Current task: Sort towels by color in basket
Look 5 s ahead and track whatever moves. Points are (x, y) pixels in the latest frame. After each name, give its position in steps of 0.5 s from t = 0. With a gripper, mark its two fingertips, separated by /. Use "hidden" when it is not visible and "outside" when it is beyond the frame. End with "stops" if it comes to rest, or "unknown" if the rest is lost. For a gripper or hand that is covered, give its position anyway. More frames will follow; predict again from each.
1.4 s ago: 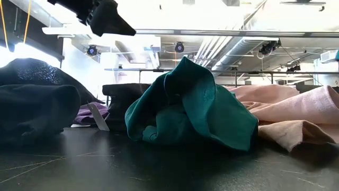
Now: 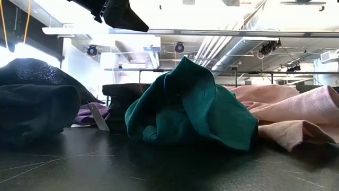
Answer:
teal towel: (191, 110) (191, 110) (191, 110) (191, 110) (191, 110) (191, 110) (191, 110) (191, 110) (191, 110) (193, 112) (237, 30)
left gripper: (147, 31)/(148, 29) (147, 31)/(149, 29) (147, 31)/(149, 29) (147, 31)/(149, 29) (148, 32)/(150, 30) (149, 32)/(150, 30) (150, 32)/(151, 30) (157, 37)/(159, 35) (159, 40)/(160, 38) (159, 41)/(160, 39) (158, 43)/(159, 40)
right gripper: outside outside outside outside outside outside outside (264, 21)/(262, 17) (218, 70)/(208, 62) (207, 113)/(200, 107) outside

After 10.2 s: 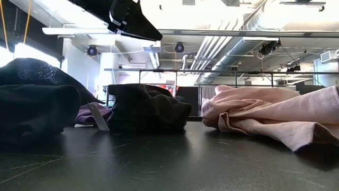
light pink towel: (278, 114) (278, 114) (278, 114) (278, 114) (274, 114) (270, 88) (269, 52) (254, 77) (249, 96) (250, 99) (250, 100)
left gripper: (160, 40)/(162, 37) (162, 41)/(163, 38) (163, 41)/(165, 39) (164, 43)/(165, 40) (165, 49)/(167, 46) (169, 61)/(171, 58) (177, 63)/(179, 59) (182, 57)/(184, 53) stops
right gripper: outside outside outside (232, 88)/(227, 82) (247, 116)/(242, 108) (258, 86)/(254, 83) (267, 37)/(264, 36) (250, 67)/(247, 65) (247, 91)/(244, 90) (249, 98)/(245, 97) (245, 102)/(242, 101)

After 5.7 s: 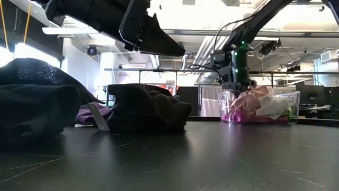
black towel: (147, 109) (147, 109) (147, 109) (147, 109) (147, 109) (147, 109) (147, 109) (147, 109) (153, 115) (272, 83) hidden
left gripper: (183, 55)/(185, 51) (183, 55)/(186, 51) (184, 54)/(186, 51) (183, 51)/(185, 48) (181, 38)/(183, 34) (178, 25)/(180, 21) (160, 25)/(162, 22) (126, 28)/(128, 22) (127, 45)/(129, 41) (124, 43)/(126, 39) (123, 42)/(126, 39)
right gripper: (241, 108)/(237, 107) (243, 108)/(239, 106) (245, 107)/(241, 106) (245, 103)/(242, 103) (235, 83)/(240, 87) (226, 62)/(239, 70) (210, 53)/(232, 63) (127, 100)/(144, 99) (140, 122)/(143, 121) (257, 58)/(256, 57) outside

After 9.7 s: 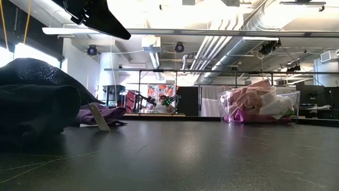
clear plastic basket: hidden hidden (335, 77) (335, 77) (334, 78) (329, 81) (325, 85) stops
left gripper: (129, 39)/(131, 36) (129, 39)/(131, 36) (130, 39)/(132, 36) (130, 40)/(132, 36) (131, 40)/(133, 37) (131, 41)/(133, 37) (131, 41)/(133, 38) (131, 41)/(133, 38) (131, 41)/(133, 38) (134, 38)/(137, 34) (184, 49)/(188, 43)

